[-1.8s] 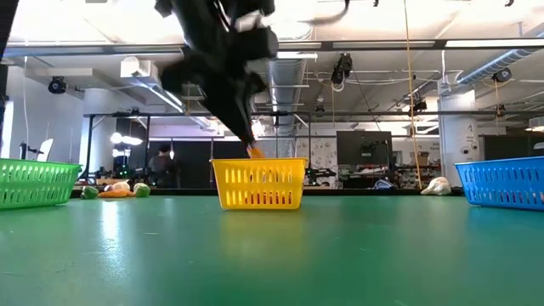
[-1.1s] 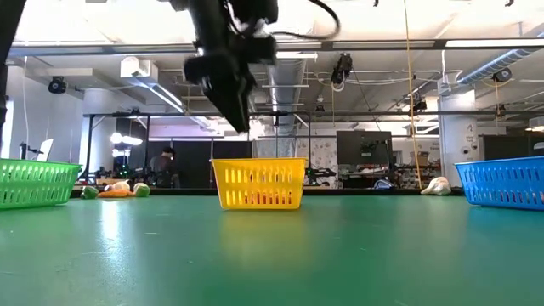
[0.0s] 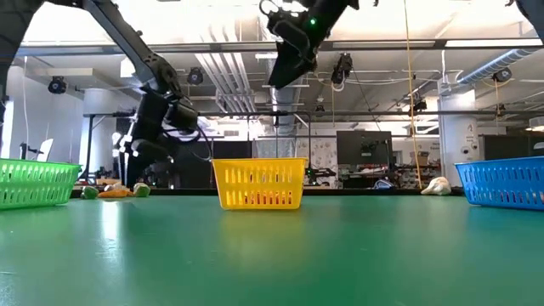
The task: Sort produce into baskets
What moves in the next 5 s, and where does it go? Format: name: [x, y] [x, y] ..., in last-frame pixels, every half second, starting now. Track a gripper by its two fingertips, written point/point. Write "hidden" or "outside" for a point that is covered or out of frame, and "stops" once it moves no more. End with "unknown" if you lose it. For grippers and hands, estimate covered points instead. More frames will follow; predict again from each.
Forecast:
orange carrot: [112, 194] [112, 194] [112, 182] [209, 122] [251, 155] [250, 171] [250, 188] [250, 198] stops
robot's left gripper: [125, 184]/[129, 187] [122, 192]/[124, 194] [120, 190]/[121, 191] [220, 115]/[220, 115] [263, 143]/[263, 143] [269, 169]/[270, 165] [217, 101]/[218, 105] [158, 164]/[171, 161] [123, 183]/[138, 179] [128, 176]/[141, 171] [119, 189]/[131, 185]
robot's right gripper: [271, 89]/[277, 93] [271, 89]/[279, 95] [280, 86]/[290, 95] [319, 59]/[333, 73] [362, 38]/[380, 51] [358, 38]/[378, 51] [357, 32]/[375, 46] [347, 40]/[364, 50] [347, 41]/[363, 52] [320, 58]/[331, 66] [313, 77]/[314, 83]

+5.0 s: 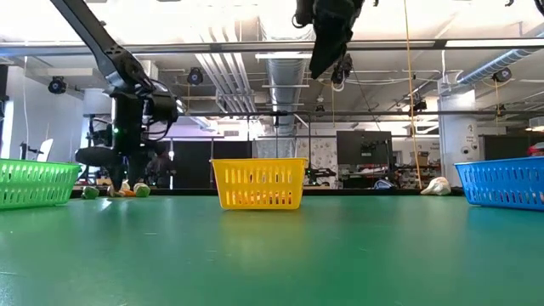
orange carrot: [126, 194] [127, 194] [128, 194] [123, 194] [115, 194] [111, 194] [111, 194] [111, 194] [113, 193] [137, 175] [215, 129]
dark green vegetable: [90, 193] [90, 193] [90, 193] [83, 193] [72, 193] stops
robot's left gripper: [119, 189]/[131, 185] [127, 175]/[135, 172] [121, 191]/[129, 189] [117, 198]/[125, 197] [108, 191]/[112, 191] [115, 184]/[118, 185] [119, 185]/[134, 188] [111, 184]/[122, 190] [116, 198]/[122, 201] [137, 178]/[137, 178] [240, 108]/[240, 108]
robot's right gripper: [313, 77]/[314, 83] [316, 88]/[315, 95] [317, 97]/[318, 105] [311, 94]/[312, 103] [309, 94]/[310, 102] [317, 107]/[317, 116] [315, 104]/[316, 115] [312, 98]/[314, 111] [323, 100]/[325, 113] [321, 99]/[323, 111] [335, 69]/[343, 82]

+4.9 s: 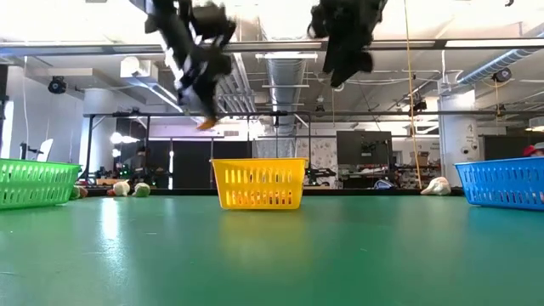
orange carrot: [207, 124] [250, 147] [266, 178] [265, 195] stops
red chili pepper: [114, 193] [114, 193] [114, 193] [114, 193] [114, 193] [114, 193] [114, 193] [111, 193] [110, 193] [110, 193] [129, 192]
white garlic bulb: [121, 189] [121, 189] [121, 189] [121, 189] [121, 189] [121, 189] [121, 189] [105, 190] [100, 190] stops
light green cabbage: [142, 191] [142, 191] [142, 191] [142, 191] [142, 191] [142, 191] [142, 191] [150, 191] stops
robot's left gripper: [217, 123]/[217, 123] [274, 125]/[274, 125] [273, 182]/[271, 182] [263, 122]/[261, 120] [162, 138]/[166, 140] [141, 162]/[147, 164] [125, 173]/[132, 178] [113, 188]/[121, 194] [122, 170]/[132, 174] [125, 171]/[133, 171] [106, 188]/[106, 188]
robot's right gripper: [327, 81]/[333, 93] [363, 7]/[379, 32] [361, 4]/[381, 31] outside/[372, 7] outside/[354, 18] outside/[327, 9] [325, 9]/[328, 15] [336, 45]/[338, 46] [338, 50]/[341, 55] [337, 59]/[340, 63] [337, 65]/[340, 68]

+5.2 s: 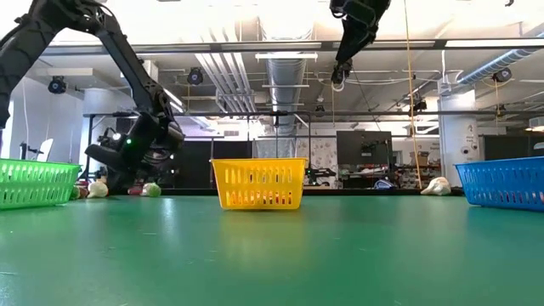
red chili pepper: [136, 191] [143, 192] [143, 192] [134, 192] [125, 192] [117, 192] [109, 194] [109, 194] [109, 194] [144, 182] [179, 171]
robot's left gripper: [108, 193]/[108, 193] [138, 178]/[138, 178] [155, 186]/[164, 187] [141, 185]/[149, 188] [140, 194]/[146, 196] [127, 179]/[136, 182] [122, 183]/[140, 184] [111, 183]/[125, 181] [109, 190]/[119, 190] [123, 196]/[125, 196] [153, 181]/[153, 181]
robot's right gripper: [338, 67]/[341, 69] [338, 67]/[340, 70] [347, 71]/[350, 75] [344, 68]/[350, 75] [339, 56]/[346, 66] [328, 49]/[337, 59] [324, 50]/[332, 59] [325, 59]/[329, 66] [330, 66]/[332, 72] [352, 82]/[352, 88] [346, 81]/[345, 87]

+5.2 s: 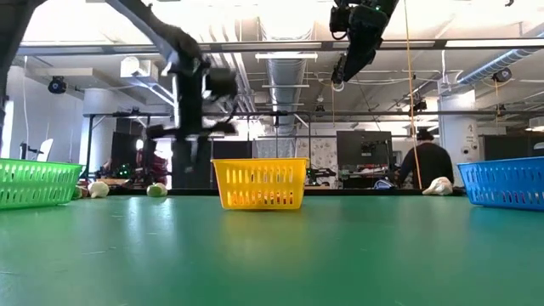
red chili pepper: [193, 167] [243, 101] [258, 115] [272, 126] [279, 135] [271, 180] [272, 196] stops
robot's left gripper: [193, 168]/[193, 168] [230, 104]/[230, 104] [263, 133]/[263, 133] [242, 117]/[242, 117] [267, 144]/[267, 144] [261, 179]/[260, 180] [207, 107]/[203, 101] [27, 157]/[18, 150] outside outside [73, 145]/[72, 145]
robot's right gripper: [346, 81]/[345, 87] [346, 78]/[349, 86] [358, 10]/[367, 32] outside/[394, 8] outside/[387, 13] outside/[386, 13] outside/[377, 18] outside/[307, 2] outside/[282, 17] outside/[282, 16] outside/[324, 28]

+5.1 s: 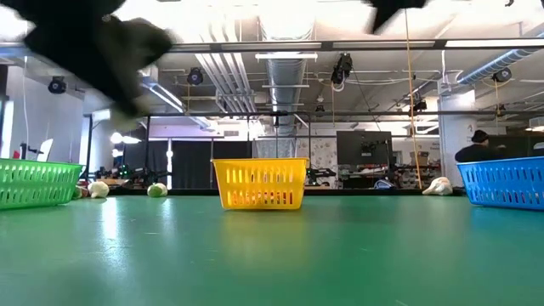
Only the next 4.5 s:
white mushroom: [125, 117] [366, 163] [270, 129] [308, 175] [337, 211] [337, 211] [339, 211] [353, 198] [391, 137] [455, 108]
robot's left gripper: [141, 117]/[140, 117] [409, 141]/[409, 141] [290, 131]/[290, 131] [354, 194]/[354, 196] [327, 144]/[311, 141] [160, 151]/[138, 148] outside outside [12, 197]/outside [51, 180]/[24, 161]
robot's right gripper: [367, 17]/[372, 43] outside outside outside [417, 193]/[399, 184] [334, 200]/[339, 197] [328, 221]/[331, 216] [332, 235]/[332, 230] [323, 206]/[326, 207] [465, 89]/[471, 89]

